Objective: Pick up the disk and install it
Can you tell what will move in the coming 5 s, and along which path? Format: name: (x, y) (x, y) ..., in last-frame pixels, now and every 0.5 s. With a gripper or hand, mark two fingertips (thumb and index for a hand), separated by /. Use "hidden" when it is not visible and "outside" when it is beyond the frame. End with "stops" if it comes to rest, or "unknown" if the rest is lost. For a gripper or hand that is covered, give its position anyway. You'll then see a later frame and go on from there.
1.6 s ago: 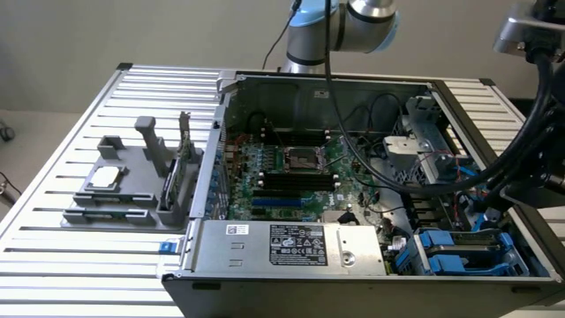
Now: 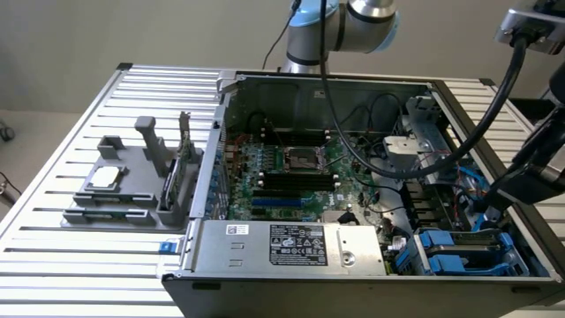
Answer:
gripper: (492, 199)/(486, 210) (494, 199)/(486, 210) (495, 200)/(486, 210) (497, 201)/(487, 210) (498, 201)/(487, 210) (499, 202)/(486, 209) (501, 203)/(486, 209) (502, 204)/(486, 208) (503, 205)/(486, 208) stops

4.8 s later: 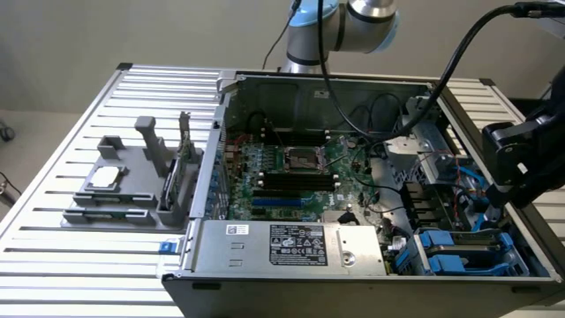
gripper: (505, 207)/(486, 207) (505, 208)/(486, 207) (506, 209)/(486, 207) (507, 210)/(487, 206) (508, 212)/(487, 206) (508, 213)/(487, 206) (508, 214)/(487, 206) (509, 214)/(488, 205) (511, 213)/(490, 204) (509, 215)/(489, 206) (507, 218)/(488, 209)

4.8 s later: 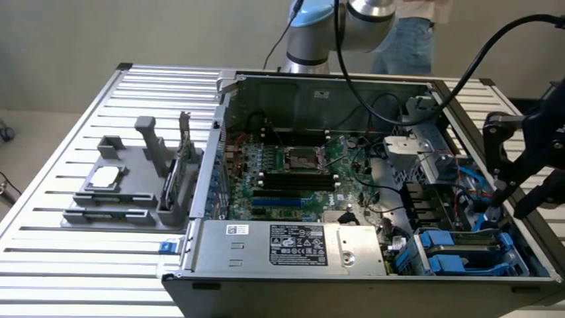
human hand: outside (478, 1)/(467, 6) (496, 2)/(485, 8) (526, 3)/(516, 11) (529, 2)/(518, 10) (531, 1)/(521, 8) stops
gripper: (508, 217)/(489, 208) (506, 220)/(487, 210) (504, 222)/(486, 212) (502, 224)/(485, 214) (502, 226)/(483, 215) (504, 228)/(480, 214) (501, 228)/(481, 216) (499, 228)/(483, 218) (498, 228)/(483, 218) stops

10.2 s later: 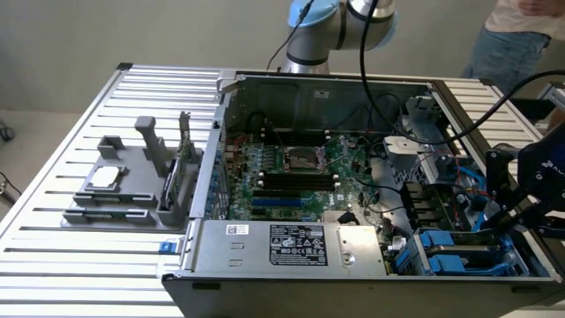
gripper: (489, 233)/(485, 228) (490, 232)/(485, 228) (490, 229)/(486, 225) (485, 225)/(481, 221) (478, 225)/(473, 221) (475, 225)/(471, 221) (476, 226)/(472, 222) (479, 232)/(475, 228) stops

